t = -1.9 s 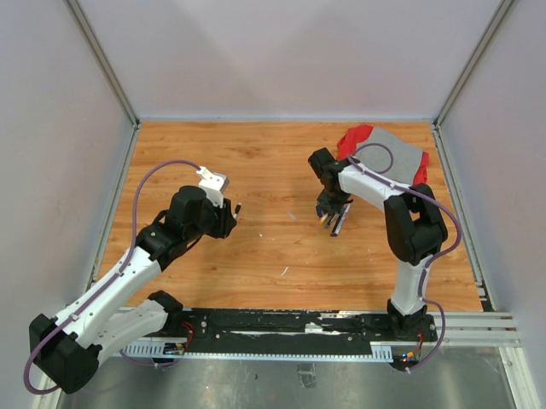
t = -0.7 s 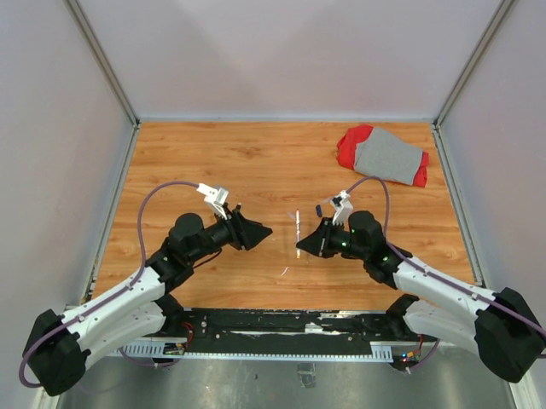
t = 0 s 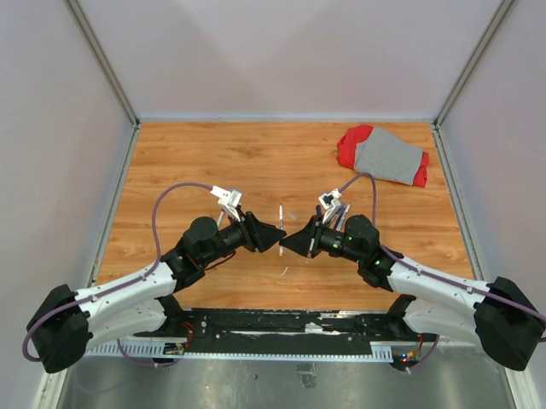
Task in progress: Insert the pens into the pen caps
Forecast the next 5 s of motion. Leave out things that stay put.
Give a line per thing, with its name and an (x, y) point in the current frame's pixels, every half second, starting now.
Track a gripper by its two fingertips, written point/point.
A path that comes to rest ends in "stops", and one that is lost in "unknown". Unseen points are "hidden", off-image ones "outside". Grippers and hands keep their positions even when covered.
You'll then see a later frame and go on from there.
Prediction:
white pen with yellow end: (281, 229) (281, 229) (280, 228) (267, 221) (236, 202) (228, 206) (227, 209) stops
robot's left gripper: (276, 228)/(286, 232) (281, 231)/(286, 232) (284, 232)/(285, 233) (273, 225)/(275, 226) (234, 206)/(236, 206) (228, 211)/(230, 212) stops
robot's right gripper: (280, 241)/(281, 241) (280, 241)/(281, 240) (280, 239)/(282, 238) (288, 239)/(299, 234) (321, 225)/(338, 221) (330, 205)/(345, 201) (330, 201)/(343, 193) (331, 206)/(343, 195) (330, 204)/(341, 194) (332, 203)/(339, 197) (338, 196)/(346, 190)

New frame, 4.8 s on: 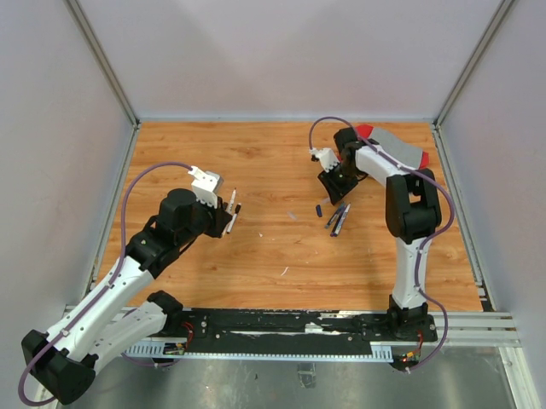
white pen with yellow end: (229, 212) (228, 210) (226, 209) (226, 209) (226, 209) (226, 209) (225, 208) (224, 207) (220, 205) (216, 204) (215, 203)
robot's left gripper: (230, 215)/(232, 216) (228, 214)/(230, 215) (226, 213)/(229, 214) (226, 213)/(229, 213) (226, 212)/(229, 213) (226, 212)/(229, 213) (226, 212)/(228, 213) (224, 211)/(226, 212) (217, 207)/(220, 208) stops
robot's right gripper: (334, 202)/(341, 196) (332, 198)/(342, 194) (292, 247)/(302, 240) (291, 253)/(303, 250) (290, 250)/(302, 248) (289, 250)/(306, 245) (292, 260)/(305, 243) (289, 258)/(295, 241) (291, 255)/(295, 243) (293, 253)/(295, 248) (301, 247)/(304, 245)

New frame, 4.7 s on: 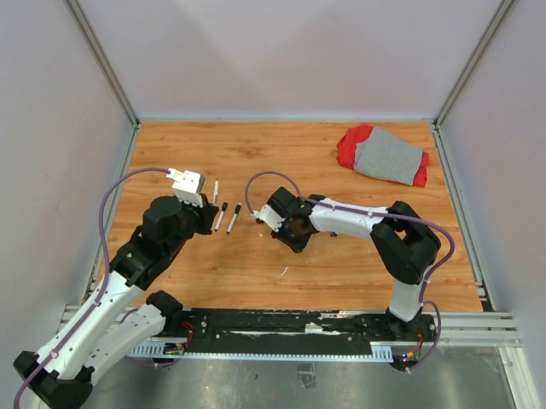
white pen with yellow end: (214, 203) (215, 203) (216, 203) (224, 206) (237, 211) (279, 234) (291, 239) stops
yellow pen cap: hidden hidden (305, 247) hidden hidden (321, 223) (325, 211) (322, 204) (314, 202) (308, 204) (306, 206)
robot's left gripper: (215, 206)/(217, 207) (215, 206)/(217, 207) (215, 206)/(218, 207) (218, 209)/(221, 209) (238, 215)/(240, 216) (280, 238)/(282, 240) (297, 247)/(299, 248) (298, 242)/(300, 243) stops
robot's right gripper: (296, 250)/(297, 247) (301, 248)/(306, 243) (302, 247)/(305, 245) (310, 248)/(312, 246) (317, 235)/(319, 233) (321, 221)/(323, 220) (329, 211)/(330, 210) (320, 204)/(321, 203) (313, 200)/(314, 199) (309, 201)/(310, 201) (306, 204)/(306, 203)

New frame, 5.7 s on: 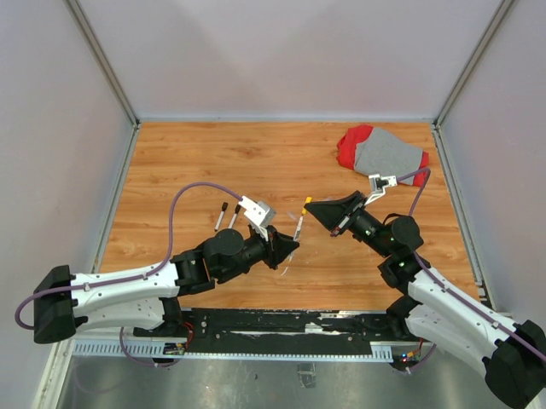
white pen with yellow end: (296, 238) (296, 238) (296, 239) (295, 242) (294, 247) (293, 250) (291, 248) (292, 233) (291, 241) (291, 245) (290, 249)
yellow pen cap: (306, 205) (305, 208) (304, 211) (303, 219) (302, 226) (299, 229) (297, 229) (294, 211) (293, 221) (294, 226) (294, 230)
robot's left gripper: (297, 241)/(299, 243) (297, 242)/(299, 243) (298, 242)/(299, 243) (297, 243)/(299, 245) (296, 247)/(298, 248) (294, 250)/(296, 251) (291, 255)/(293, 256) (295, 235)/(297, 236) (291, 240)/(293, 241) (294, 244)/(296, 245) (292, 247)/(294, 248)
robot's right gripper: (307, 203)/(308, 202) (306, 205)/(307, 204) (304, 210)/(305, 209) (302, 218)/(303, 217) (302, 226)/(302, 225) (297, 231)/(298, 230) (295, 240)/(296, 239) (298, 260)/(300, 259) (302, 217)/(322, 208) (287, 212)/(301, 207) (289, 216)/(291, 216)

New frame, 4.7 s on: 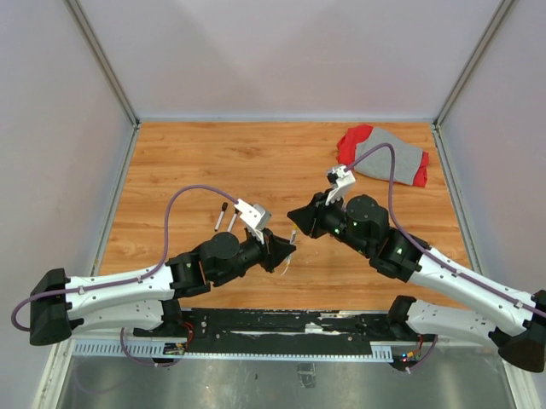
white pen with yellow end: (291, 245) (289, 251) (288, 260) (289, 265) (291, 265) (292, 260) (282, 252) (268, 238) (257, 229) (251, 222) (247, 223)
yellow pen cap: (294, 227) (293, 233) (297, 242) (298, 250) (300, 250) (300, 243) (289, 233) (273, 219) (266, 214) hidden hidden
robot's left gripper: (294, 244)/(296, 246) (291, 251)/(292, 252) (290, 259)/(292, 260) (291, 263)/(293, 264) (289, 267)/(290, 269) (299, 259)/(300, 261) (282, 254)/(284, 255) (267, 240)/(269, 241) (255, 230)/(257, 231) (251, 222)/(253, 222) (246, 225)/(248, 225)
robot's right gripper: (289, 213)/(292, 212) (290, 222)/(291, 221) (293, 233)/(295, 232) (296, 238)/(297, 238) (295, 244)/(296, 244) (305, 229)/(315, 225) (326, 230)/(349, 220) (329, 234)/(356, 228) (326, 248)/(353, 243) (321, 252)/(347, 247) (321, 255)/(347, 252)

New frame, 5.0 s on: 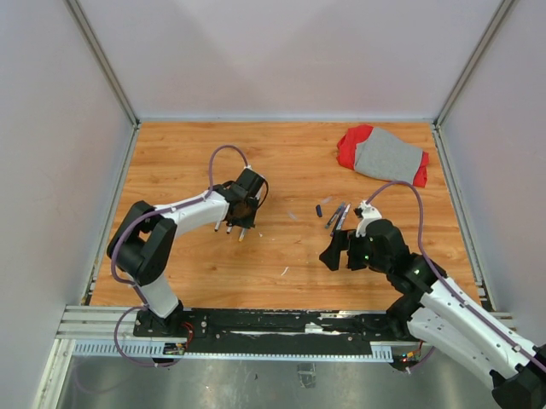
robot's left gripper: (246, 225)/(248, 225) (243, 226)/(249, 228) (244, 223)/(253, 225) (245, 198)/(257, 200) (226, 188)/(242, 191) (225, 199)/(249, 205) (206, 199)/(236, 200) (195, 205)/(226, 207) (198, 207)/(229, 210) stops
robot's right gripper: (321, 255)/(347, 252) (322, 258)/(348, 254) (325, 254)/(352, 251) (329, 248)/(357, 247) (331, 245)/(361, 242) (331, 240)/(361, 234) (338, 232)/(367, 230) (344, 220)/(358, 221) (342, 220)/(349, 220) stops

